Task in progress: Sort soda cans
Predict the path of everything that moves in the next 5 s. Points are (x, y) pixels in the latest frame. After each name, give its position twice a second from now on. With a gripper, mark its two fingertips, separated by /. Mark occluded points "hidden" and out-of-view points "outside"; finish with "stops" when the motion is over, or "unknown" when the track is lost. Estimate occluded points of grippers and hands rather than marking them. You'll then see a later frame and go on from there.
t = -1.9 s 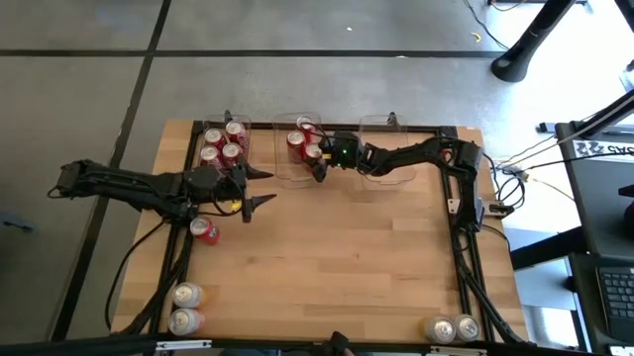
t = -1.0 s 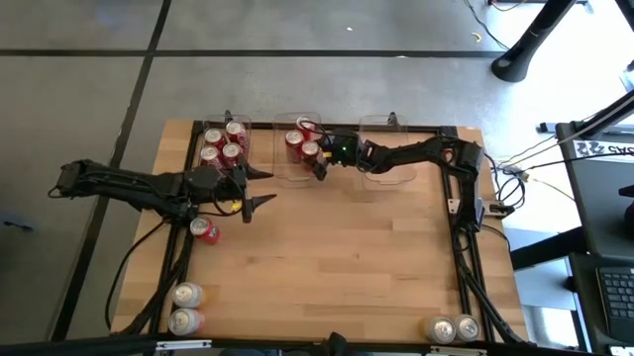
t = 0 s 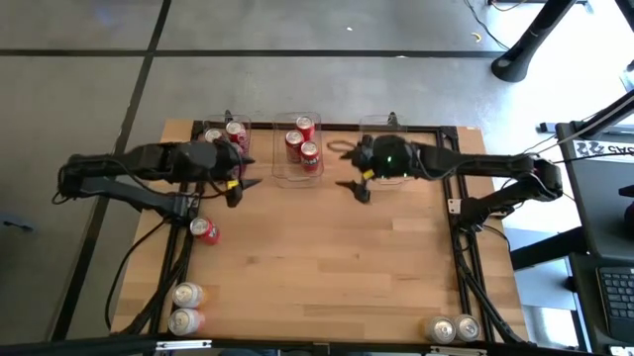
red soda can: (205, 230) (205, 230) (205, 230) (205, 230) (205, 230) (206, 231) (207, 231) (222, 226) (258, 188) (281, 160) (289, 156)
robot's left gripper: (255, 161)/(261, 179) (249, 172)/(255, 190) (243, 165)/(254, 184) (222, 193)/(234, 215) (200, 207)/(214, 229) (192, 217)/(205, 239) (200, 222)/(209, 238) (211, 215)/(219, 231) (239, 175)/(247, 192) (266, 145)/(270, 162) (277, 142)/(282, 158)
robot's right gripper: (336, 182)/(341, 158) (338, 216)/(338, 191) stops

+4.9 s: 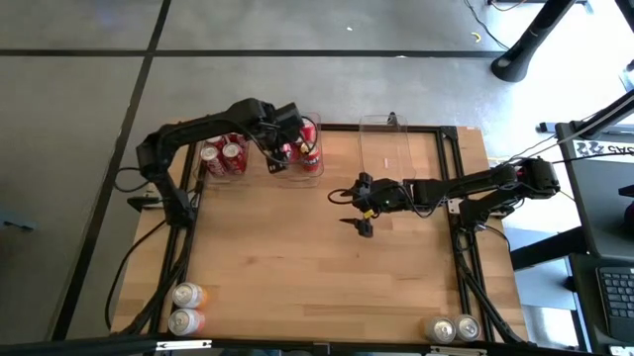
robot's left gripper: (274, 139)/(278, 156) (278, 146)/(282, 162) (281, 146)/(285, 163) (283, 147)/(288, 163) (279, 140)/(286, 161) (270, 131)/(277, 155) (271, 154)/(276, 179) (284, 179)/(286, 204) (287, 189)/(288, 214) (294, 200)/(293, 225) (294, 200)/(293, 225)
robot's right gripper: (340, 219)/(341, 196) (339, 217)/(341, 194) (339, 217)/(341, 194) (339, 217)/(341, 194) (339, 217)/(341, 194) (349, 215)/(351, 191) (353, 226)/(352, 205) (370, 239)/(376, 219) (386, 291)/(396, 273) (409, 322)/(418, 298) (424, 328)/(435, 303)

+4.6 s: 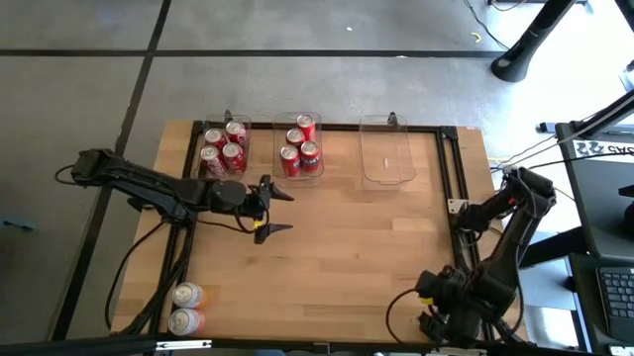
robot's right gripper: (417, 318)/(428, 294) (429, 329)/(440, 305) (431, 339)/(442, 314) (434, 340)/(445, 316) (436, 336)/(445, 318) (415, 313)/(426, 296) (400, 247)/(412, 231) (394, 183)/(409, 171) (387, 144)/(401, 136) (389, 143)/(403, 136) (383, 143)/(401, 134)

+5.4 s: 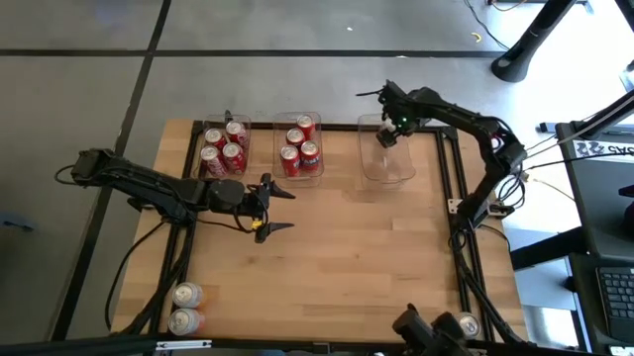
robot's right gripper: (391, 141)/(408, 131) (401, 157)/(418, 145) (404, 229)/(419, 212) (426, 292)/(440, 273) (449, 325)/(463, 303) (469, 338)/(482, 315) (459, 335)/(472, 312) (460, 332)/(472, 310) (459, 336)/(473, 315) (459, 339)/(472, 320) (442, 318)/(453, 301)

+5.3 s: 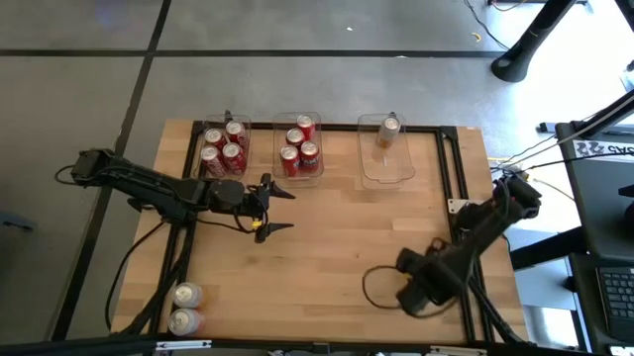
robot's left gripper: (296, 199)/(294, 224) (296, 199)/(294, 224) (295, 201)/(293, 227) (295, 201)/(294, 227) (295, 201)/(294, 227) (295, 201)/(294, 227) (295, 201)/(294, 227) (294, 203)/(293, 228) (289, 209)/(291, 233) (253, 220)/(262, 242) (223, 247)/(237, 265)
robot's right gripper: (421, 282)/(431, 264) (382, 216)/(392, 199) (391, 163)/(402, 148) (391, 155)/(403, 142) (392, 160)/(404, 149) (389, 159)/(405, 144) (393, 156)/(408, 141) (386, 173)/(399, 156) (365, 220)/(367, 196) (363, 238)/(361, 213) (357, 242)/(355, 217)

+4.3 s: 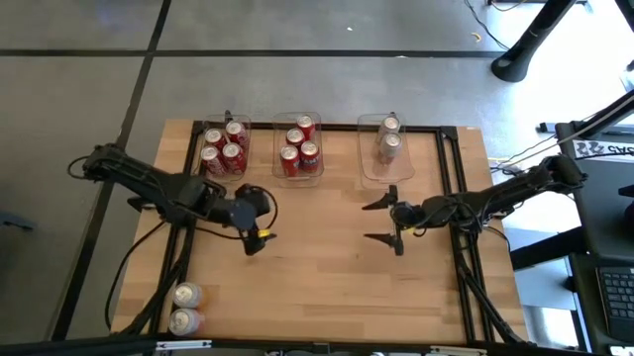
white and orange soda can: (190, 296) (190, 296) (190, 296) (190, 296) hidden hidden hidden (283, 222) (309, 203) (319, 199) (319, 202)
robot's left gripper: (271, 210)/(277, 234) (233, 236)/(245, 256) (204, 266)/(222, 283) (178, 284)/(198, 301) (176, 290)/(196, 306) (181, 292)/(196, 304) (214, 264)/(226, 279) (263, 207)/(272, 222) (299, 190)/(305, 206) (299, 199)/(305, 216) (301, 201)/(306, 219)
robot's right gripper: (363, 234)/(362, 209) (359, 239)/(357, 215) (356, 246)/(353, 221) (354, 245)/(351, 220) (355, 248)/(351, 223) (355, 248)/(351, 223) (357, 252)/(353, 228) (364, 263)/(361, 238) (369, 262)/(369, 238) stops

